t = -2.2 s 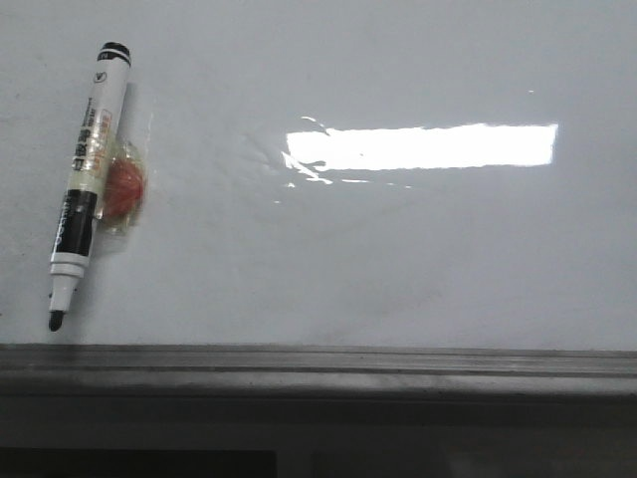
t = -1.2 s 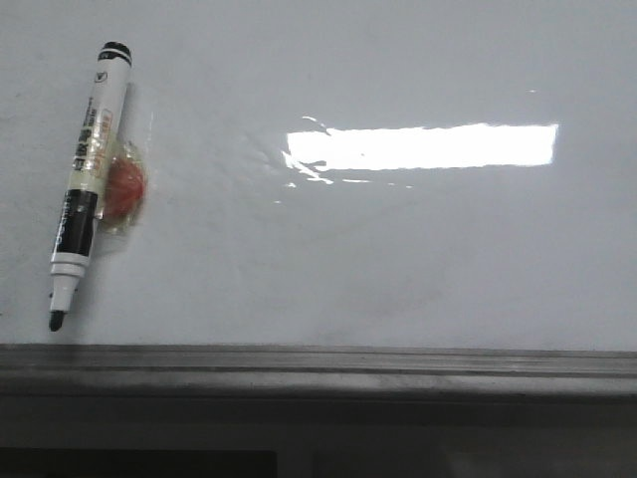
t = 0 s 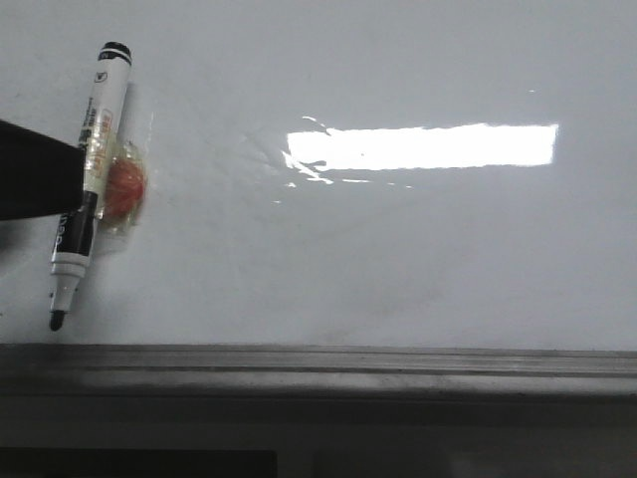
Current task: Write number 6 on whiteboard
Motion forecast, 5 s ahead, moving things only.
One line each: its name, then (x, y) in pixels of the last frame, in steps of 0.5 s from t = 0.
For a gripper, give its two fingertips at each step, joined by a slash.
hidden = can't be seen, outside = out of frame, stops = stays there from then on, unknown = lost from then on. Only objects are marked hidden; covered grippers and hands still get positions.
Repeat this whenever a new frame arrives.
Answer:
whiteboard marker with taped red magnet: (89, 182) (105, 181) (120, 179) (124, 207) (177, 180) (228, 176) (247, 172) (244, 169) (282, 107) (308, 88) (279, 152)
left gripper: (82, 181)/(55, 159) (111, 207)/(86, 188) (141, 233)/(117, 217) (142, 262)/(119, 245) (171, 257)/(149, 221) (200, 277)/(181, 223) (157, 238)/(148, 175) (64, 161)/(71, 94) (5, 112)/(22, 42) outside outside
right gripper: outside outside outside outside outside (326, 127)/(358, 90) (309, 127)/(338, 98) (279, 127)/(305, 111) (302, 67)/(325, 63) (326, 44)/(349, 46) (292, 105)/(316, 108)

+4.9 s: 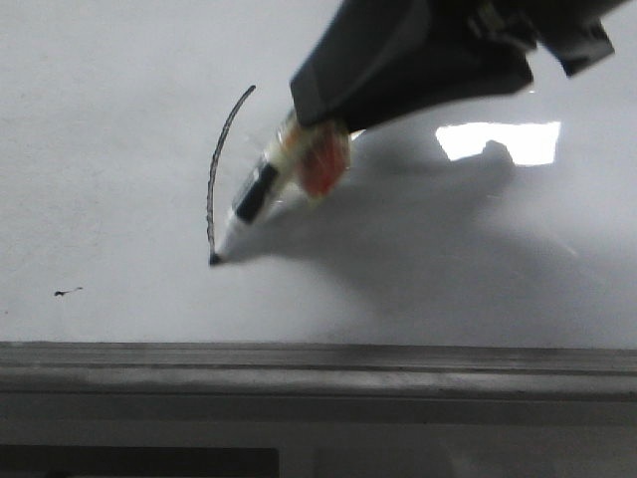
whiteboard marker with taped red magnet: (283, 151) (267, 155) (245, 93) (194, 110) (191, 114) (131, 130) (72, 147) (77, 147) (82, 147) stops
left gripper: outside outside outside (185, 199)/(169, 149) (211, 215)/(179, 164) (159, 207)/(97, 107) (107, 199)/(14, 50) outside outside outside outside
right gripper: (297, 104)/(320, 108) (274, 110)/(299, 112) (259, 35)/(285, 42) (205, 50)/(239, 55) (201, 52)/(237, 58) (170, 90)/(274, 100) (139, 127)/(311, 141) outside outside outside outside

